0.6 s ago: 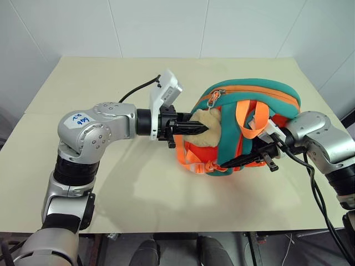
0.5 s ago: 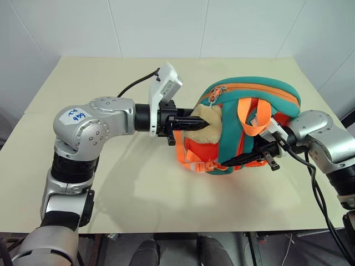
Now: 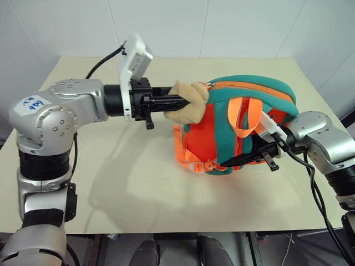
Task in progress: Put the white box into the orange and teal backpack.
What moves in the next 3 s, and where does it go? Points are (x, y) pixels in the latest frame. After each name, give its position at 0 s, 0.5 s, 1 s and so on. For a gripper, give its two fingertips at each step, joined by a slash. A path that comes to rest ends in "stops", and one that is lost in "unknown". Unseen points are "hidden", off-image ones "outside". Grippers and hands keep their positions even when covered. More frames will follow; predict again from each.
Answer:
orange and teal backpack: (236, 123) (229, 123) (225, 123) (224, 123) (227, 121) (229, 121) (231, 122)
beige plush zipper charm: (186, 103) (159, 115) (154, 141) (157, 147) (159, 136) (163, 129) (164, 132)
left gripper: (190, 103)/(184, 92) (162, 114)/(157, 106) (157, 139)/(152, 132) (160, 146)/(155, 137) (164, 136)/(156, 120) (143, 124)/(131, 105) (114, 117)/(99, 98)
right gripper: (220, 165)/(227, 155) (220, 167)/(227, 157) (220, 168)/(227, 157) (218, 167)/(225, 156) (219, 167)/(226, 146) (228, 164)/(232, 139) (242, 160)/(239, 136)

